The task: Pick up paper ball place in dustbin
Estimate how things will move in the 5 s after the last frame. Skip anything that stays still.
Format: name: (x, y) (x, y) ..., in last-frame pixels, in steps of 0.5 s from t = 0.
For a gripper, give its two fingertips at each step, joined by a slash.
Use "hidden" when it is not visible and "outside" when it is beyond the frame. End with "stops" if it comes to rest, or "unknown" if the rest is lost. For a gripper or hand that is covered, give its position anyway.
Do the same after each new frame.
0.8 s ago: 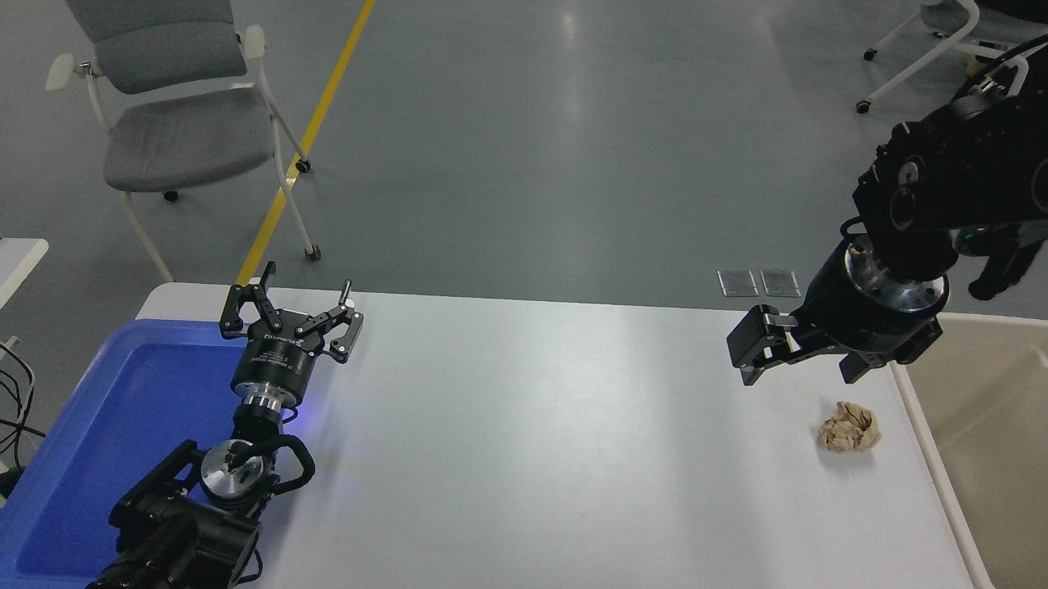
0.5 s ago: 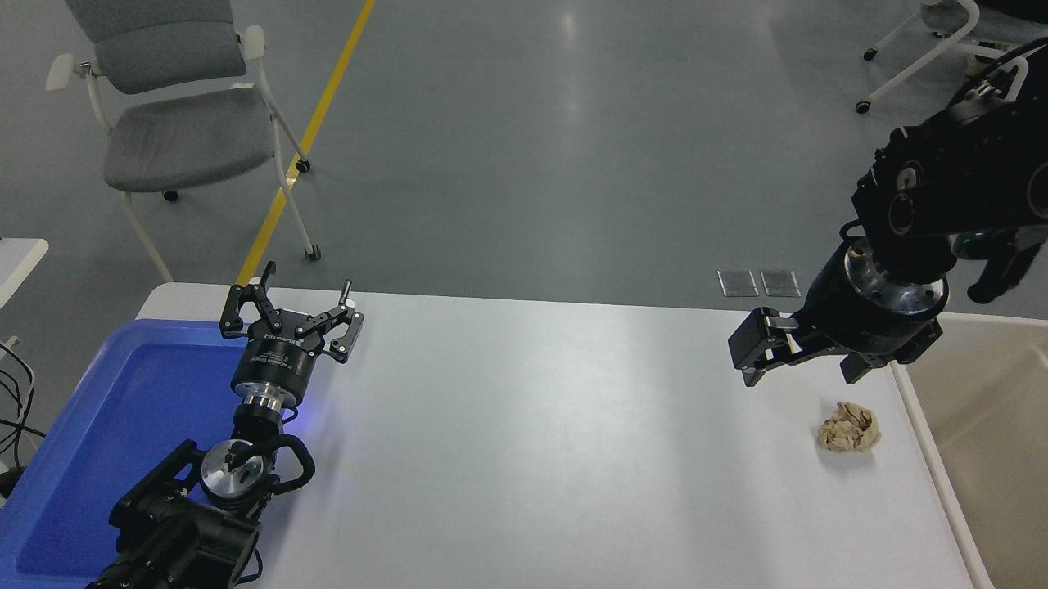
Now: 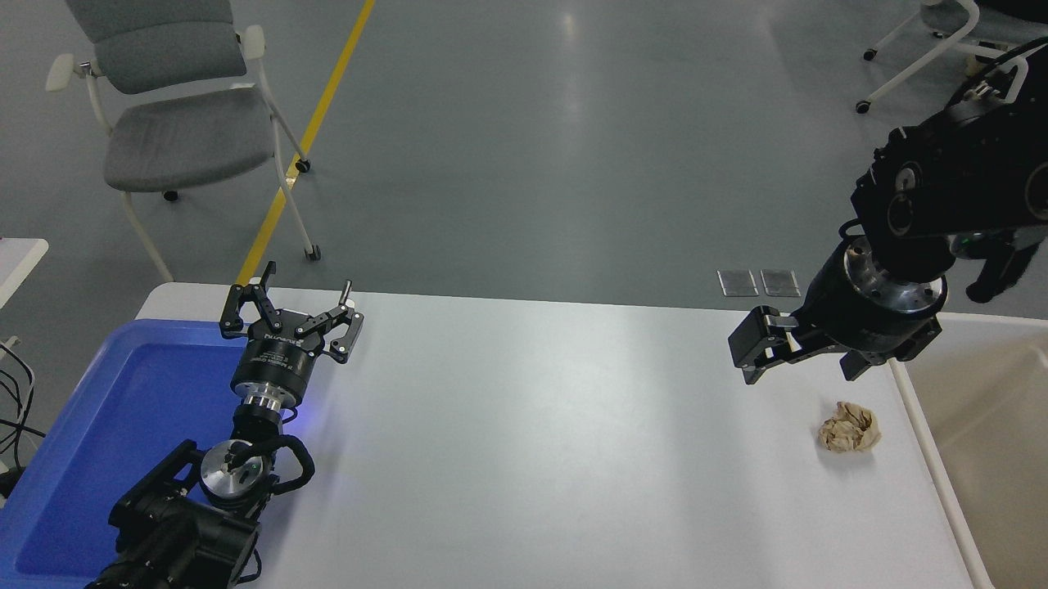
crumpled brown paper ball: (850, 429) (850, 429) (850, 429) (850, 429) (850, 429) (850, 429) (849, 427) (844, 425) (844, 422) (885, 384) (970, 317)
robot's right gripper: (755, 374)/(846, 371) (775, 362)/(866, 360) (821, 375)/(901, 382) (823, 382)/(895, 386) (809, 397)/(876, 399) (820, 405)/(886, 406) (828, 418)/(894, 419) (847, 424)/(855, 424) (847, 426)/(847, 426) (893, 371)/(893, 371) (990, 312)/(990, 312)

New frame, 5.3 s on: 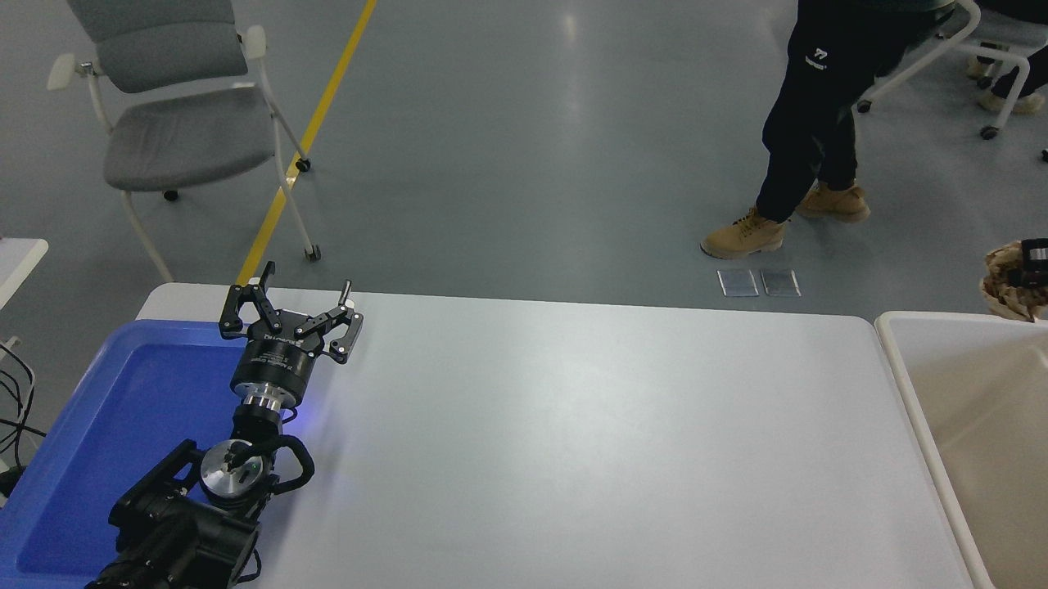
crumpled brown paper ball: (1015, 281) hidden hidden hidden (1016, 434) (1014, 445) hidden hidden hidden hidden hidden
robot's right gripper: (1029, 279)/(1029, 279) outside outside outside (1035, 441)/(1035, 441) (1029, 423)/(1037, 489) (1015, 351)/(1027, 414) (955, 180)/(970, 241) (804, 110)/(795, 177) (694, 123)/(659, 186) (703, 192)/(655, 240)

